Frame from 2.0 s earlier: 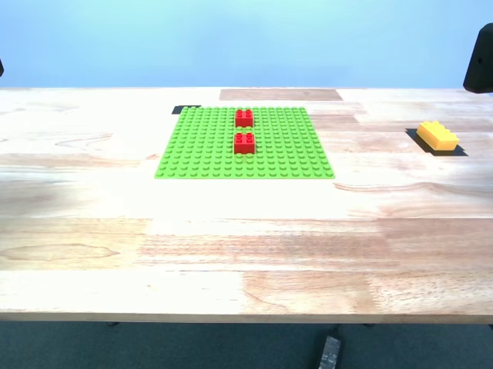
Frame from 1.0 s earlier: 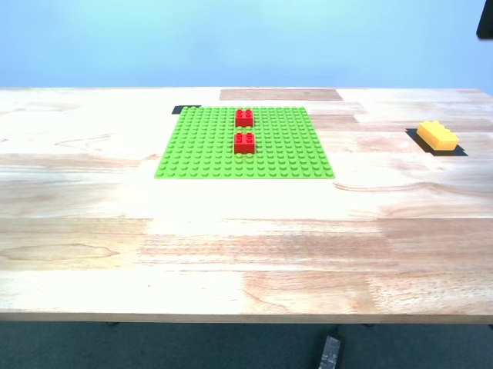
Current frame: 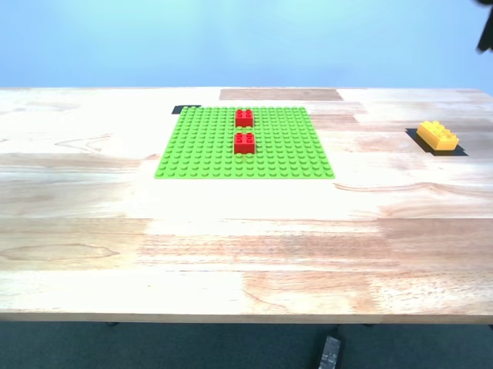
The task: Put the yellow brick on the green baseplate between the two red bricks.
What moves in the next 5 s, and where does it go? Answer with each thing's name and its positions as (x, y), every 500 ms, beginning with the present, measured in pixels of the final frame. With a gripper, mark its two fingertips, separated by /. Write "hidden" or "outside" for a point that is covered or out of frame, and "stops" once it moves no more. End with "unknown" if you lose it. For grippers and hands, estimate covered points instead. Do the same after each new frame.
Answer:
yellow brick: (438, 136) (438, 136) (438, 136) (437, 136) (437, 133) (438, 114) (405, 66) (314, 40) (250, 77) (241, 98) (243, 113)
right gripper: (478, 52)/(491, 52) (445, 95)/(471, 94) (427, 121)/(455, 120) (423, 133)/(448, 131) (426, 132)/(445, 128) (427, 113)/(446, 108) (396, 67)/(413, 61) (310, 43)/(319, 35) (247, 82)/(252, 72) (238, 104)/(242, 93) (240, 119)/(243, 107)

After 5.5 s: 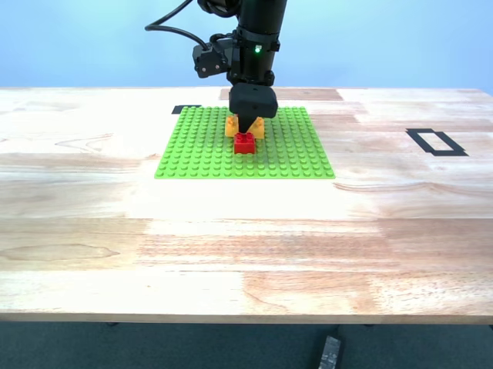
right gripper: (243, 134)/(245, 121) (243, 133)/(245, 121) (244, 135)/(246, 123) (243, 137)/(246, 124) (245, 121)/(247, 111) (246, 115)/(247, 110) (246, 123)/(247, 119) (244, 126)/(245, 123) (251, 81)/(252, 78) (257, 47)/(258, 44) outside

